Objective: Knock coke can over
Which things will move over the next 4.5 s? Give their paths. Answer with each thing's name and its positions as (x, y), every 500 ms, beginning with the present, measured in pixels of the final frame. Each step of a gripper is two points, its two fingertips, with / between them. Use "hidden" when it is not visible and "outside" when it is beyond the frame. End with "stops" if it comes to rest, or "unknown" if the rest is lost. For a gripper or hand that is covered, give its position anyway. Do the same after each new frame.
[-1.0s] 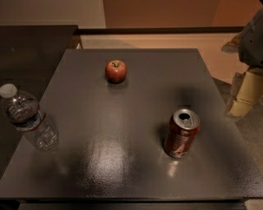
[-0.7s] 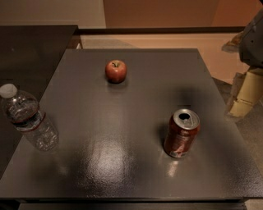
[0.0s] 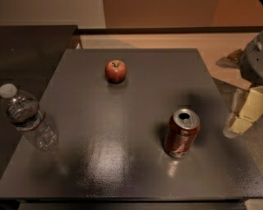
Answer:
red coke can: (181, 133) (181, 133) (181, 133) (181, 133) (181, 132) (179, 128) (174, 116) (173, 111) (173, 110) (171, 110)
robot gripper: (217, 63)/(228, 135) (206, 77)/(217, 150) (193, 84)/(202, 157) (184, 92)/(193, 160) (178, 104)/(183, 151) (172, 106)/(175, 139) (166, 93)/(168, 125) (164, 91)/(167, 121) (165, 93)/(168, 121) (165, 94)/(166, 121)

